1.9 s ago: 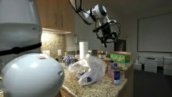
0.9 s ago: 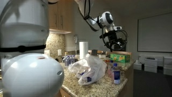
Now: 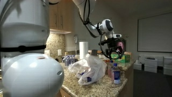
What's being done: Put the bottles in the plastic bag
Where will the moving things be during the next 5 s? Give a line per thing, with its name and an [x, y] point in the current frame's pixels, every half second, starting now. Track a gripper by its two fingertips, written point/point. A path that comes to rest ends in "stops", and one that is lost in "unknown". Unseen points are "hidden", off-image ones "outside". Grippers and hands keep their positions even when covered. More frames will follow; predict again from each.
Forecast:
clear water bottle with blue cap: [116, 74] [116, 74] [116, 74] [116, 74] [116, 74] [116, 74] [115, 74] [115, 73] [115, 69] [101, 57] [87, 50]
gripper: [120, 59]/[112, 60] [119, 63]/[111, 62] [120, 62]/[111, 62] [117, 66]/[109, 65] [120, 69]/[111, 67] [119, 68]/[111, 66] [118, 67]/[112, 66] [116, 66]/[113, 66] [119, 61]/[116, 61] [107, 45]/[105, 45] [85, 43]/[83, 43]

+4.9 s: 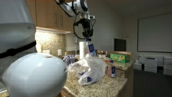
clear water bottle with blue cap: [91, 48] [77, 54] [80, 57] [84, 60] [88, 63] [91, 67] [95, 71] [94, 72] stops
white plastic bag: [88, 70] [88, 70] [89, 69] [90, 68] [91, 67] [92, 68] [92, 69] [92, 69] [92, 69] [91, 69] [90, 70]
gripper: [91, 41]/[89, 42] [76, 47]/[74, 48] [72, 55]/[70, 56] [77, 60]/[75, 60] [85, 55]/[83, 55] [87, 63]/[85, 63] [88, 68]/[86, 68] [92, 70]/[88, 70] [91, 70]/[87, 69] [87, 74]/[82, 73] [80, 66]/[76, 65]

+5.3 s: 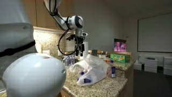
clear water bottle with blue cap: [112, 70] [112, 70] [112, 70] [112, 70] [112, 70] [112, 70] [112, 70] [115, 68] [115, 58] [105, 48] [90, 53]
gripper: [82, 56]/[78, 56] [92, 51]/[87, 51] [108, 54]/[102, 54] [115, 59]/[108, 58] [115, 61]/[108, 59] [114, 63]/[109, 61] [113, 63]/[110, 63] [116, 61]/[113, 61] [116, 50]/[113, 50] [104, 39]/[102, 40] [87, 41]/[84, 42]

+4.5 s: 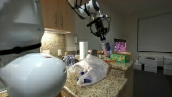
clear water bottle with blue cap: [106, 47] [91, 53] [76, 58] [74, 64] [80, 65] [89, 62] [93, 65] [94, 67] [95, 69] stops
gripper: [105, 40]/[103, 41] [88, 41]/[85, 42] [76, 49]/[73, 50] [72, 57]/[69, 58] [78, 59]/[75, 60] [85, 58]/[82, 59] [87, 61]/[85, 62] [88, 65]/[85, 67] [92, 68]/[87, 71] [94, 65]/[88, 68] [91, 63]/[86, 65]

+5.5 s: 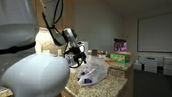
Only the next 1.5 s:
gripper: [86, 63]/[80, 65] [83, 58]/[75, 61] [86, 49]/[78, 51] [93, 47]/[84, 48]

